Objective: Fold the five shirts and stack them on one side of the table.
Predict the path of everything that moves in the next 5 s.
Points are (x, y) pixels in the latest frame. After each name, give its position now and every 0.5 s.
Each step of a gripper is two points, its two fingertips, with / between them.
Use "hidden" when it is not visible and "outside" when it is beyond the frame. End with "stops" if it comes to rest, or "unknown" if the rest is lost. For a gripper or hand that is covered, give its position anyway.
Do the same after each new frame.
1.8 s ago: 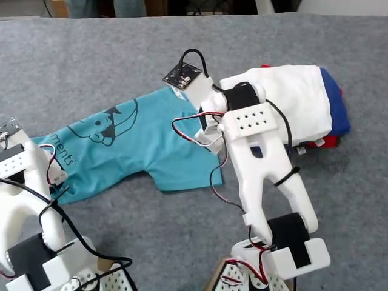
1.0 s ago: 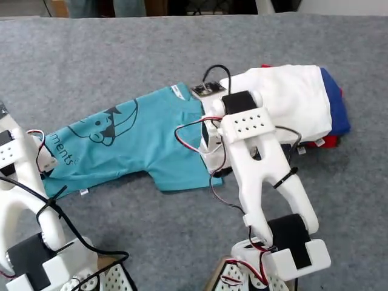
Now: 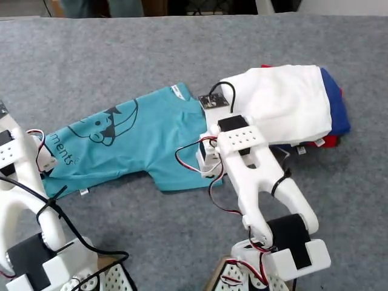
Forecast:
teal printed t-shirt: (132, 143) (132, 143) (132, 143) (132, 143) (132, 143) (132, 143) (127, 140) (118, 126) (113, 107) (118, 83) (149, 130)
left gripper: (46, 176)/(40, 179) (46, 176)/(40, 179) (46, 176)/(40, 179) (46, 176)/(40, 179) (46, 176)/(40, 179) (44, 172)/(38, 174) (31, 140)/(25, 143) (17, 91)/(11, 95) (15, 77)/(10, 81) outside outside
right gripper: (212, 170)/(220, 172) (214, 170)/(221, 171) (216, 170)/(223, 170) (216, 170)/(223, 170) (214, 173)/(219, 173) (213, 169)/(218, 169) (208, 138)/(213, 138) (198, 64)/(203, 63) (184, 14)/(190, 13) (179, 3)/(184, 2) outside

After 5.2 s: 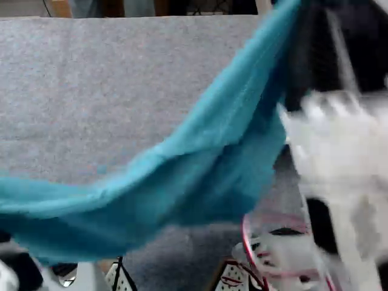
teal printed t-shirt: (161, 170) (115, 119) (99, 102) (104, 116) (106, 125) (105, 126) (104, 128) (105, 129) (105, 130) (103, 130) (102, 130)
left gripper: outside (5, 101)/(1, 106) (7, 94)/(2, 98) (13, 113)/(7, 117) (18, 133)/(12, 137) (21, 141)/(15, 144) (22, 149)/(15, 152) (27, 157)/(18, 159) (32, 165)/(21, 167) (27, 167)/(12, 170) (24, 168)/(9, 171)
right gripper: outside (170, 2)/(176, 1) (170, 6)/(175, 4) (167, 43)/(173, 41) (166, 81)/(172, 79) (167, 108)/(173, 106) (174, 140)/(180, 139) (182, 142)/(191, 141) (189, 144)/(201, 144) (183, 146)/(195, 147) (181, 148)/(192, 152)

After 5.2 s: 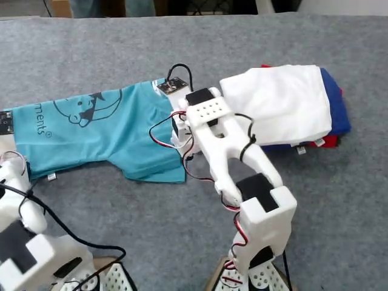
left gripper: (24, 168)/(10, 171) (25, 147)/(12, 151) (27, 126)/(15, 131) (28, 118)/(16, 125) (38, 120)/(26, 126) (40, 130)/(28, 133) stops
right gripper: (182, 149)/(192, 155) (174, 129)/(184, 132) (166, 109)/(176, 109) (182, 101)/(192, 101) (189, 101)/(201, 102) (183, 126)/(195, 126) (178, 143)/(190, 141) (173, 160)/(184, 156) (173, 167)/(184, 162) (173, 169)/(184, 163) (172, 163)/(183, 158)

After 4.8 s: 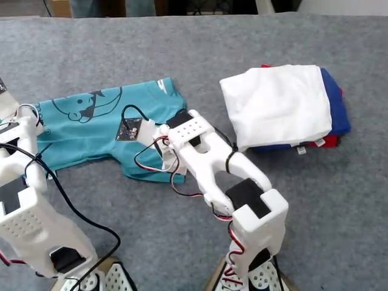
teal printed t-shirt: (102, 130) (102, 130) (102, 130) (102, 130) (102, 130) (100, 129) (96, 127) (92, 125) stops
left gripper: (40, 130)/(28, 133) (42, 130)/(30, 133) (42, 130)/(30, 133) (39, 131)/(28, 135) (39, 132)/(27, 135) (39, 132)/(27, 135) (39, 131)/(28, 135) (40, 130)/(28, 134) (36, 130)/(24, 134) (31, 130)/(19, 135) (18, 129)/(8, 135)
right gripper: (172, 167)/(182, 161) (172, 158)/(183, 152) (173, 170)/(184, 168) (159, 177)/(171, 171) (155, 181)/(163, 175) (160, 172)/(166, 168) (152, 148)/(157, 143) (139, 120)/(143, 115) (128, 119)/(131, 113) (116, 124)/(120, 118) (126, 116)/(131, 109)

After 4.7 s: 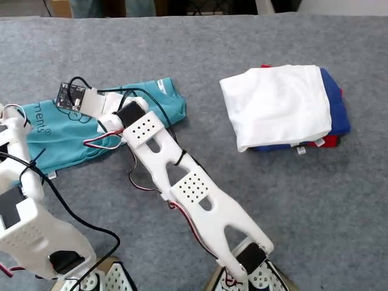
teal printed t-shirt: (90, 124) (90, 124) (90, 124) (89, 124) (89, 124) (99, 121) (118, 117) (130, 116) (132, 116) stops
left gripper: (28, 130)/(16, 135) (11, 127)/(3, 135) (5, 137)/(0, 149) (13, 143)/(5, 150) (18, 140)/(11, 144) (52, 116)/(46, 119) (115, 91)/(110, 93) (163, 82)/(153, 86) (163, 84)/(146, 89) (59, 121)/(49, 116) (32, 128)/(25, 121)
right gripper: (112, 126)/(115, 120) (136, 109)/(141, 102) (142, 109)/(147, 101) (137, 113)/(142, 105) (137, 108)/(143, 99) (166, 87)/(173, 79) (207, 71)/(215, 64) (226, 68)/(233, 60) (217, 71)/(225, 63) (143, 100)/(152, 93) (155, 108)/(163, 103)

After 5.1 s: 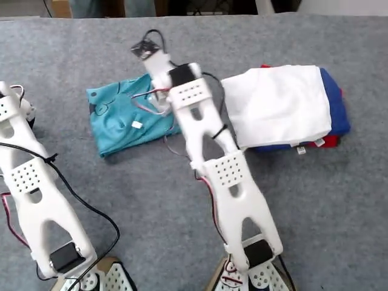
teal printed t-shirt: (135, 114) (139, 113) (139, 113) (139, 113) (146, 110) (149, 111) (144, 111) (139, 111) (136, 110) stops
left gripper: (31, 127)/(24, 121) (31, 127)/(24, 121) (31, 127)/(24, 121) (31, 127)/(24, 121) (31, 127)/(24, 121) (41, 120)/(35, 113) (84, 93)/(82, 85) (97, 110)/(101, 103) (91, 110)/(95, 105) stops
right gripper: (162, 109)/(169, 104) (174, 99)/(182, 95) (140, 115)/(149, 110) (155, 116)/(161, 112) (189, 98)/(195, 94) (194, 115)/(204, 120) (200, 104)/(212, 105) (185, 108)/(198, 107) (172, 110)/(184, 109) (177, 112)/(188, 111) (168, 103)/(181, 102)

